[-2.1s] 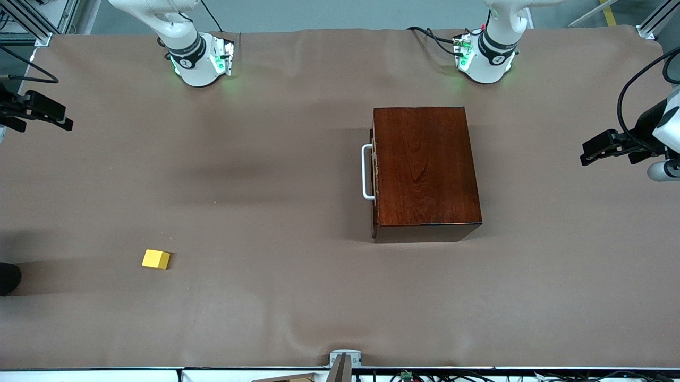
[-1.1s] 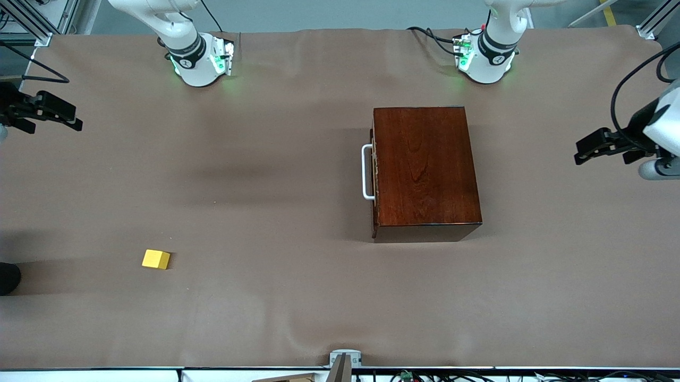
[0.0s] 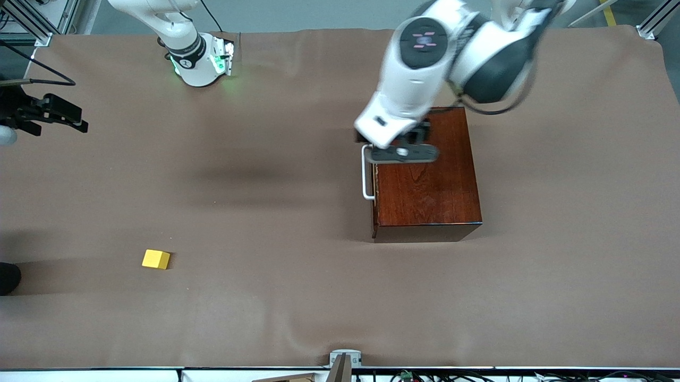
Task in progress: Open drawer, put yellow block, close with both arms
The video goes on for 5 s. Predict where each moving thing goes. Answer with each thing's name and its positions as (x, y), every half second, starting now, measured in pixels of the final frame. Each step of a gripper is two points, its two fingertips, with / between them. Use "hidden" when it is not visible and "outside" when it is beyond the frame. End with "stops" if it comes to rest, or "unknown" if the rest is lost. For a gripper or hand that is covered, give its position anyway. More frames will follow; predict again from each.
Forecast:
yellow block: (156, 259) (156, 259) (156, 259) (156, 259) (156, 259) (156, 259) (149, 262) (134, 265) (124, 266) (130, 264) (131, 263)
wooden drawer with white handle: (413, 173) (413, 173) (413, 173) (413, 173) (413, 173) (412, 173) (405, 173) (397, 173) (385, 174) (377, 174) (368, 174)
robot's left gripper: (368, 145)/(405, 144) (320, 136)/(353, 134) (331, 157)/(361, 154) (336, 164)/(364, 162) (338, 171)/(366, 170) (333, 176)/(362, 174) (323, 178)/(353, 177) (315, 178)/(345, 177) (304, 176)/(334, 175) (296, 177)/(326, 177) (287, 178)/(317, 178)
robot's right gripper: (42, 132)/(85, 128) (46, 134)/(88, 131) (58, 163)/(98, 161) (102, 228)/(135, 227) (122, 251)/(152, 251) (136, 255)/(163, 257) (143, 259)/(163, 261) (122, 267)/(139, 265) (116, 269)/(133, 262) (122, 267)/(138, 259) (124, 266)/(140, 256)

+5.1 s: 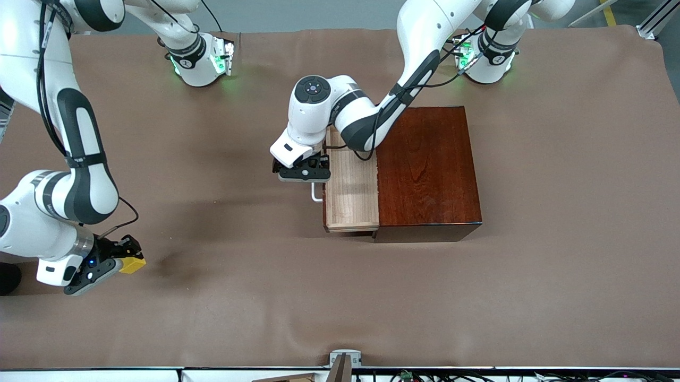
yellow block: (132, 262) (133, 260) (134, 260) (137, 261) (165, 251) (219, 234) (297, 201) hidden hidden hidden (353, 174)
robot's left gripper: (283, 177)/(314, 178) (281, 176)/(311, 177) (287, 171)/(319, 170) (316, 149)/(353, 144) (434, 137)/(475, 124) (534, 147)/(578, 140) (555, 162)/(598, 158) (559, 161)/(602, 158) (567, 163)/(611, 161) stops
robot's right gripper: (123, 267)/(140, 256) (126, 265)/(140, 252) (127, 266)/(141, 252) (132, 268)/(146, 253) (148, 259)/(159, 240) (215, 249)/(222, 227) (302, 209)/(302, 188) (335, 192)/(333, 174) (351, 182)/(349, 164) (354, 184)/(353, 166) (352, 187)/(351, 158)

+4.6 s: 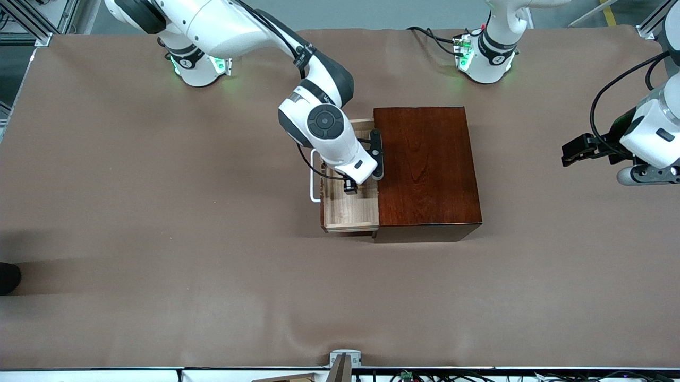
wooden drawer with white handle: (363, 174) (363, 174) (363, 174) (363, 174) (363, 174) (363, 174) (363, 174) (366, 174) (371, 174) (383, 174) (397, 173)
robot's left gripper: (565, 163)/(609, 161) (565, 164)/(609, 162) (564, 168)/(608, 166) (530, 163)/(574, 166) (395, 116)/(430, 137) (329, 115)/(339, 147) (299, 150)/(304, 180) (306, 160)/(309, 187) (318, 159)/(322, 187) (344, 159)/(346, 187) (367, 160)/(371, 189)
robot's right gripper: (354, 187)/(353, 164) (345, 185)/(345, 154) (250, 219)/(265, 185) (129, 246)/(160, 216) (80, 198)/(121, 180) (27, 151)/(73, 147) (31, 134)/(74, 137) (34, 142)/(75, 143) (34, 144)/(75, 144) (33, 137)/(74, 138) (27, 137)/(70, 138)

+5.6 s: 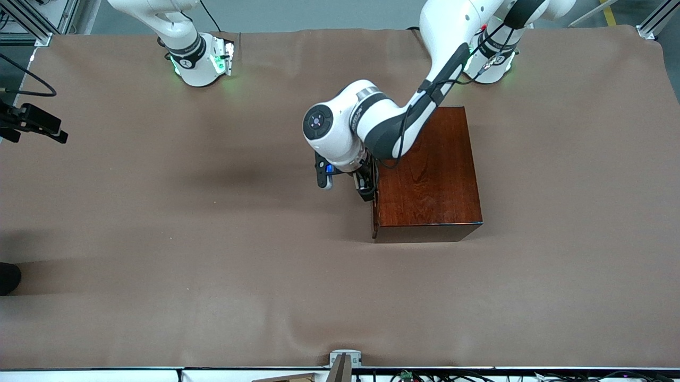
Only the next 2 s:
robot's left gripper: (369, 163)/(373, 191) (334, 138)/(351, 161) (370, 136)/(410, 142) (489, 160)/(535, 153) (566, 162)/(612, 160)

